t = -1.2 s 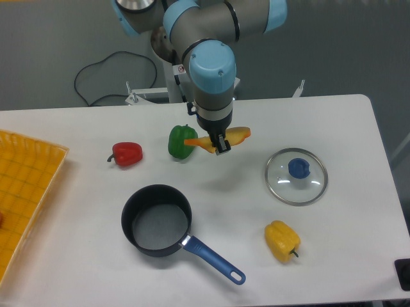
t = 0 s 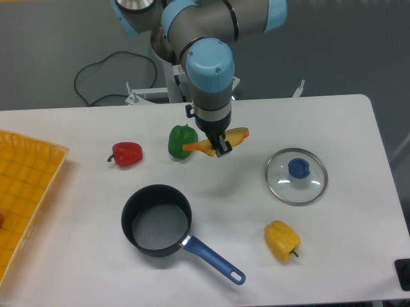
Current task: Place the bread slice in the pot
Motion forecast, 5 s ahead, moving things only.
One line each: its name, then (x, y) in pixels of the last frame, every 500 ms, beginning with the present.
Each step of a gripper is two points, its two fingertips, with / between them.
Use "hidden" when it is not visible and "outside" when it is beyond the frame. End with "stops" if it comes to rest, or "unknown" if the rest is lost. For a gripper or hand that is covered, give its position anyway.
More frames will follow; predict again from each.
bread slice: (217, 141) (204, 152) (197, 161) (191, 168) (186, 175) (177, 187) (173, 194) (166, 203) (156, 219) (157, 223) (157, 223)
gripper: (215, 148)/(215, 148) (203, 158)/(203, 158) (196, 169)/(196, 169) (195, 168)/(195, 168) (192, 171)/(192, 171) (176, 197)/(176, 197) (175, 199)/(175, 199) (168, 210)/(168, 210) (186, 215)/(151, 202) (184, 214)/(150, 202) (191, 207)/(167, 185)

